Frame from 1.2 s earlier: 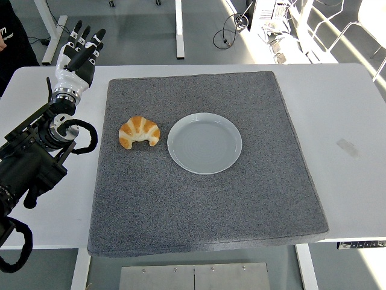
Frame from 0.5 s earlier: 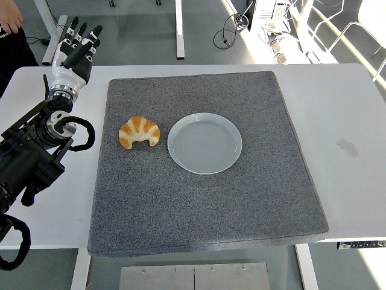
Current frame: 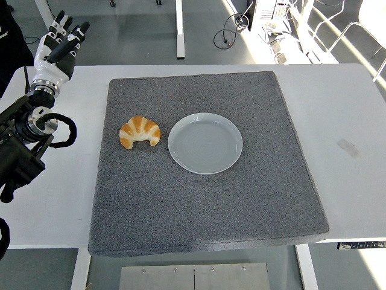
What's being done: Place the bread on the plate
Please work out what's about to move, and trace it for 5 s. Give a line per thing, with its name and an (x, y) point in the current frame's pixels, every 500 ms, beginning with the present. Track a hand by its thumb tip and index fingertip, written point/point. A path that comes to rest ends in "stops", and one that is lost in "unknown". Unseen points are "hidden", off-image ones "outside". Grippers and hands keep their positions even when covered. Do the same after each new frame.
robot hand: (87, 24)/(63, 11) (97, 31)/(74, 16) (115, 37)/(97, 8) (134, 63)/(125, 21) (143, 102)/(145, 57) (136, 122)/(145, 77) (129, 133)/(141, 90) (130, 138)/(144, 100) (135, 141)/(149, 108) (138, 140)/(150, 115) (138, 136)/(148, 119)

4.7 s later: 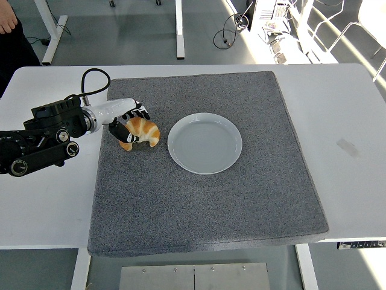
croissant: (139, 132) (138, 131) (158, 111) (182, 106) (200, 124) (200, 134) stops
robot hand: (139, 139)/(150, 118) (138, 134)/(147, 119) (158, 114)/(167, 98) (182, 109)/(191, 93) (200, 128)/(210, 112) (201, 138)/(211, 123) (202, 137)/(212, 104) (201, 96)/(196, 50) (171, 45)/(147, 11) (126, 21)/(94, 4) (103, 22)/(77, 14)

